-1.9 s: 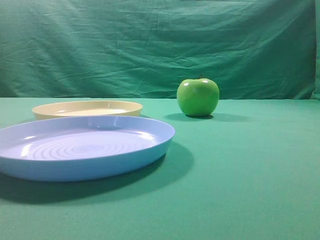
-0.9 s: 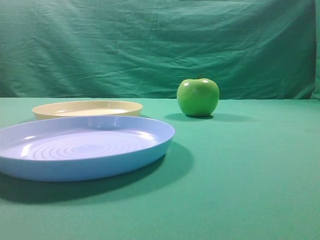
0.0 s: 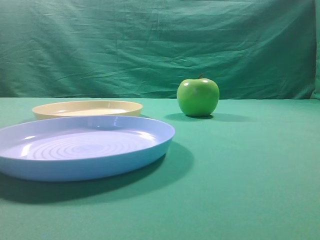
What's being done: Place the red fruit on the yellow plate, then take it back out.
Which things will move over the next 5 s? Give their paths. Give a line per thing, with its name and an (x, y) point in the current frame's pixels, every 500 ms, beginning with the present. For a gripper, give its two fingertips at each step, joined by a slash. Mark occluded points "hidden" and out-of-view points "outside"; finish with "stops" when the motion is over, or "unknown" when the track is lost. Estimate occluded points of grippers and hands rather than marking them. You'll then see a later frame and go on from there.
red and yellow peach: hidden hidden hidden hidden hidden hidden hidden hidden (100, 92) (93, 98) (89, 102)
black robot gripper: outside outside outside outside (318, 140)/(319, 137) (319, 127)/(319, 123) (277, 112)/(282, 107) (200, 107)/(214, 101) (123, 102)/(146, 96) (75, 101)/(114, 98) outside

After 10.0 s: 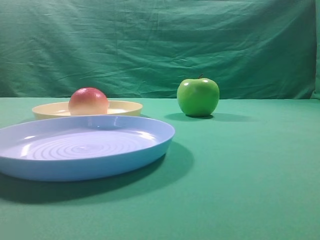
red and yellow peach: (89, 102) (89, 102) (89, 102) (89, 102) (89, 102) (89, 102) (90, 102) (99, 75) (150, 17) hidden (316, 23)
black robot gripper: outside outside outside (124, 43)/(130, 43) (92, 59)/(109, 61) (72, 88)/(104, 85) (69, 110)/(106, 104) (87, 86)/(113, 81) outside outside (316, 27)/(319, 25)

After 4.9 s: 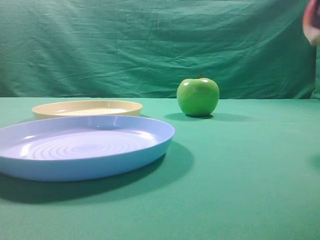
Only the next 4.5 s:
black robot gripper: (316, 27)/(319, 25) outside outside (316, 97)/(319, 99) outside outside outside outside outside outside

